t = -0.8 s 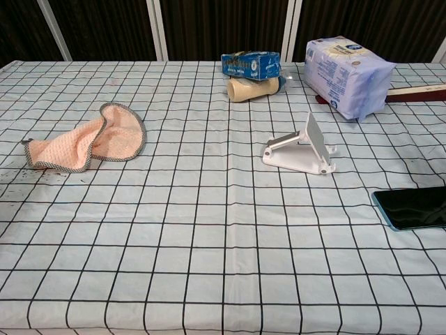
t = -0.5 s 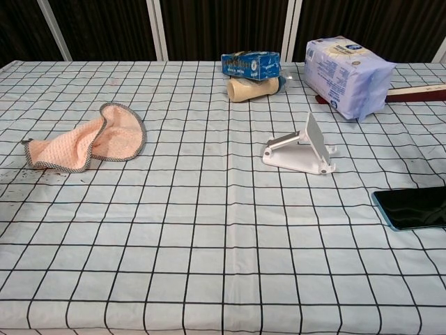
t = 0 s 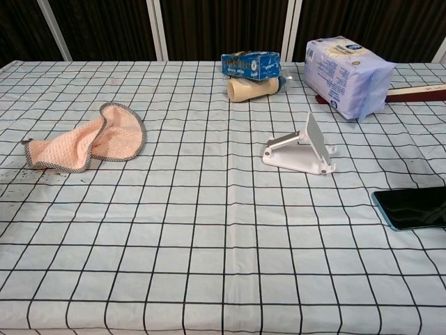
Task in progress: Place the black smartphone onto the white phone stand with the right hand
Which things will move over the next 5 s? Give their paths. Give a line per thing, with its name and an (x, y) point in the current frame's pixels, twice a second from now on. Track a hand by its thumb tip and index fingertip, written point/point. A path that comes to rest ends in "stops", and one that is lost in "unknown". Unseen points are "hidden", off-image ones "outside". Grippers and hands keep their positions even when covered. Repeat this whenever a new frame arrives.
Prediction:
black smartphone: (429, 208) (429, 208) (429, 208) (429, 208) (429, 208) (429, 208) (431, 208) (421, 181) (389, 130) (359, 107) (344, 106)
right robot hand: outside (445, 202)/(424, 147) (445, 217)/(413, 163) (445, 230)/(404, 177) (443, 233)/(405, 184) (440, 234)/(404, 189) (440, 231)/(407, 190) (424, 203)/(398, 160) (382, 147)/(375, 108) (349, 117)/(356, 86) (334, 117)/(342, 84)

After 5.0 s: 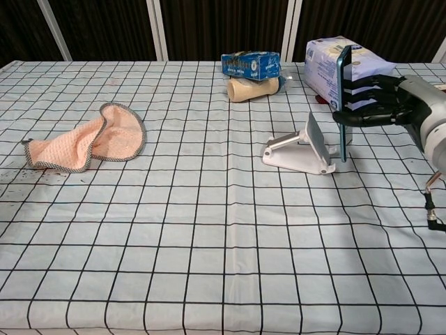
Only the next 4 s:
black smartphone: (344, 106) (331, 112) (328, 114) (326, 117) (324, 119) (320, 122) (311, 124) stops
right robot hand: (334, 117)/(342, 84) (320, 121)/(329, 90) (317, 124)/(325, 92) (316, 128)/(323, 96) (314, 129)/(320, 98) (309, 134)/(318, 103) (302, 142)/(315, 105) (305, 141)/(332, 84) (394, 151)/(403, 73)

